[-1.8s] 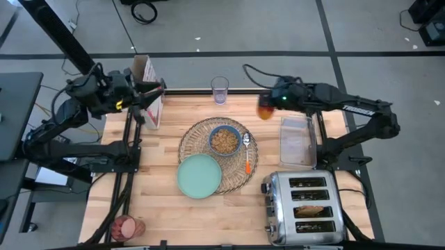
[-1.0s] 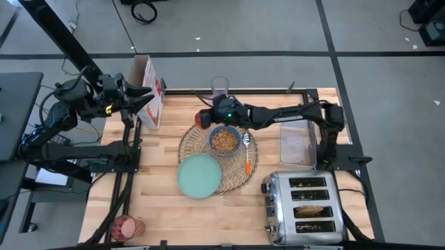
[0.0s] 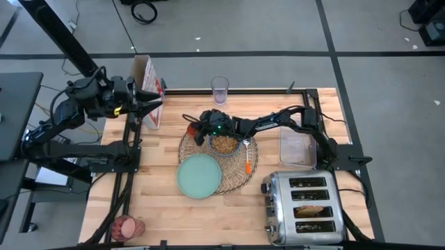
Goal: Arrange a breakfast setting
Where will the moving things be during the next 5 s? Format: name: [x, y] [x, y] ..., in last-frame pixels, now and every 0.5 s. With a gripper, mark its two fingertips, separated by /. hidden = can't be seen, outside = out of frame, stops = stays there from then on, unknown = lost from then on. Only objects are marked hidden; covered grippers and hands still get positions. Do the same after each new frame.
slice of toast: [309, 211] [309, 211] [309, 211] [309, 211] [309, 211] [309, 211] [309, 211] hidden hidden [311, 210] [316, 201]
robot's right gripper: [191, 124]/[191, 123] [191, 124]/[192, 123] [192, 126]/[192, 126] [190, 126]/[192, 121] [198, 125]/[200, 119] [263, 188]/[262, 180] [320, 221]/[319, 213] [313, 212]/[311, 204] [309, 218]/[308, 212] [312, 213]/[312, 212] [318, 198]/[318, 198]

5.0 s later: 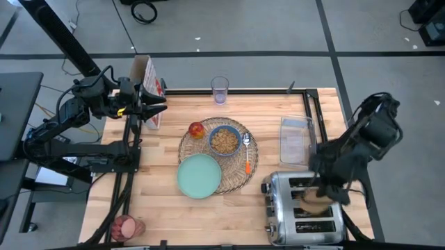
slice of toast: [316, 201] [243, 180] [205, 170] [197, 173] [198, 175] stops
robot's left gripper: [168, 100]/[167, 107] [167, 108]/[164, 115] [168, 121]/[165, 128] [167, 132]/[163, 139] [165, 139]/[160, 146] [163, 147]/[159, 153] [151, 186]/[147, 192] [128, 217]/[130, 222] [127, 226]/[134, 229] [128, 231]/[135, 233] [132, 230]/[139, 233]
robot's right gripper: [318, 198]/[318, 198] [251, 172]/[251, 172] [202, 172]/[202, 171] [199, 174]/[199, 174] [201, 181]/[199, 179] [208, 180]/[203, 175] [216, 158]/[218, 148] [219, 160]/[222, 150] [229, 175]/[229, 164] [233, 175]/[233, 160] [235, 180]/[233, 164]

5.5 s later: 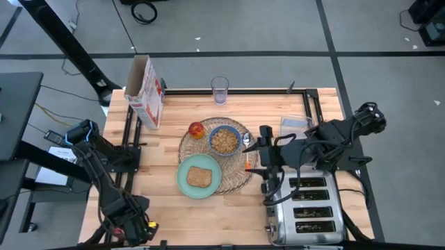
red translucent cup: [127, 228] hidden [182, 165] [197, 147] [212, 129] [227, 111] [229, 113] [231, 115] [232, 112] [233, 106] [239, 103]
robot's left gripper: [134, 231]/[134, 232] [141, 213]/[141, 213] [174, 173]/[175, 174] [198, 136]/[199, 136] [213, 108]/[213, 108] [218, 114]/[218, 115] [224, 117]/[224, 118] [225, 115]/[225, 116] [224, 116]/[224, 116] [225, 112]/[225, 113] [231, 110]/[231, 111]
robot's right gripper: [245, 171]/[243, 154] [239, 189]/[234, 169] [262, 160]/[261, 140] [264, 142]/[267, 125] [241, 117]/[245, 101] [231, 116]/[231, 101] [235, 126]/[232, 111] [238, 124]/[236, 108] [245, 127]/[243, 111] [243, 120]/[242, 103] [239, 117]/[238, 100]

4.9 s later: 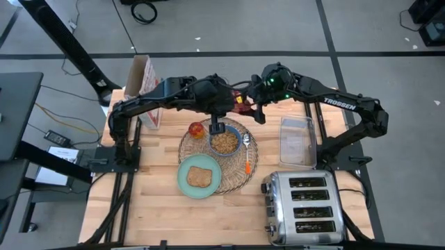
red translucent cup: [238, 103] [242, 101] [241, 100] [240, 100] [237, 97] [245, 98] [241, 95] [245, 88] [246, 93] [245, 97] [243, 96]
robot's left gripper: [230, 109]/[230, 110] [234, 110]/[234, 110] [233, 111]/[233, 112] [235, 108]/[235, 112] [208, 85]/[211, 93] [209, 96]/[213, 101] [211, 106]/[213, 111] [205, 104]/[207, 110] [203, 108]/[204, 114] [201, 109]/[203, 115] [213, 97]/[215, 102]
robot's right gripper: [238, 115]/[237, 98] [244, 119]/[241, 102] [241, 117]/[238, 100] [241, 117]/[238, 101] [240, 113]/[239, 98] [239, 112]/[245, 100] [234, 107]/[244, 99] [236, 96]/[250, 94] [238, 103]/[251, 102] stops

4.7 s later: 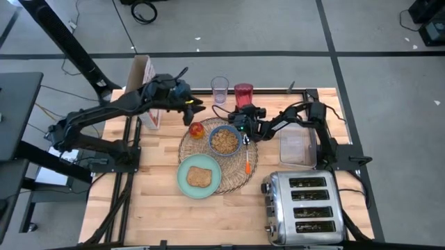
red translucent cup: [244, 98] [243, 94] [233, 91] [233, 101] [239, 96] [244, 98] [246, 100] stops
robot's left gripper: [203, 103]/[205, 109] [214, 92]/[217, 96] [210, 81]/[213, 85] [223, 90]/[224, 95] [212, 86]/[213, 91] [195, 87]/[197, 93] [196, 92]/[197, 97] [196, 92]/[197, 97] [195, 95]/[196, 101] [194, 95]/[193, 101] [192, 95]/[191, 100]
robot's right gripper: [237, 105]/[250, 103] [235, 102]/[248, 100] [225, 100]/[239, 93] [222, 110]/[234, 100] [229, 104]/[242, 97] [233, 106]/[246, 102] [238, 106]/[250, 104] [237, 107]/[251, 104] [236, 110]/[251, 106] [241, 118]/[255, 113] [246, 130]/[256, 120]

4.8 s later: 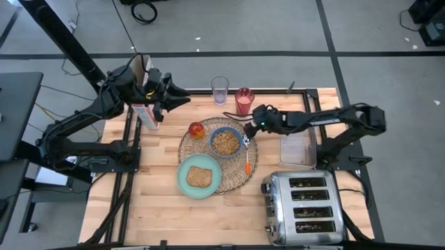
robot's left gripper: [191, 95]/[190, 100] [191, 93]/[190, 98] [176, 108]/[176, 114] [170, 130]/[169, 137] [172, 137]/[171, 144] [164, 136]/[163, 143] [163, 141]/[162, 148] [160, 141]/[159, 149] [165, 134]/[165, 141] [173, 145]/[173, 151] [174, 145]/[173, 152]
robot's right gripper: [245, 124]/[257, 116] [247, 136]/[250, 123] [260, 144]/[257, 134] [267, 141]/[265, 131] [286, 141]/[284, 131] [284, 144]/[282, 135] [284, 147]/[282, 138] [281, 151]/[279, 141] stops

